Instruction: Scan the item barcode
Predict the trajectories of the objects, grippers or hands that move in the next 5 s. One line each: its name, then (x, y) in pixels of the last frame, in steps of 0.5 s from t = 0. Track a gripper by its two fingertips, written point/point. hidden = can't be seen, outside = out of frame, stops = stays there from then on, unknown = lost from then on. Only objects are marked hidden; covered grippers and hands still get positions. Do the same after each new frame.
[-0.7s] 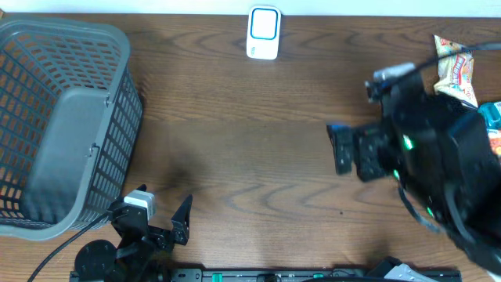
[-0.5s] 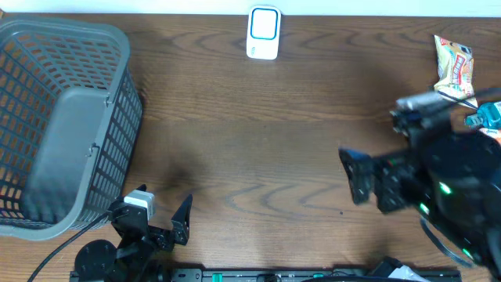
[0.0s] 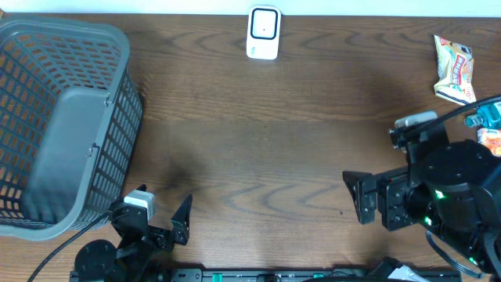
robot's left gripper: (147, 185)/(190, 198) (147, 185)/(190, 198) (147, 185)/(190, 198) (147, 185)/(190, 198) (147, 185)/(190, 198) (147, 185)/(190, 198) (147, 185)/(190, 198) (146, 165)/(189, 178) (140, 159)/(182, 165) (136, 160)/(178, 163) (135, 160)/(178, 163)
robot's right gripper: (343, 172)/(400, 155) (365, 125)/(421, 128) (394, 135)/(438, 147) (399, 146)/(435, 158) (395, 152)/(426, 168) stops

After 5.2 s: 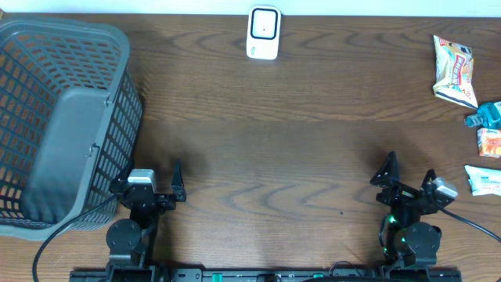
robot's right gripper: (393, 152)/(428, 167) (380, 155)/(424, 162) stops

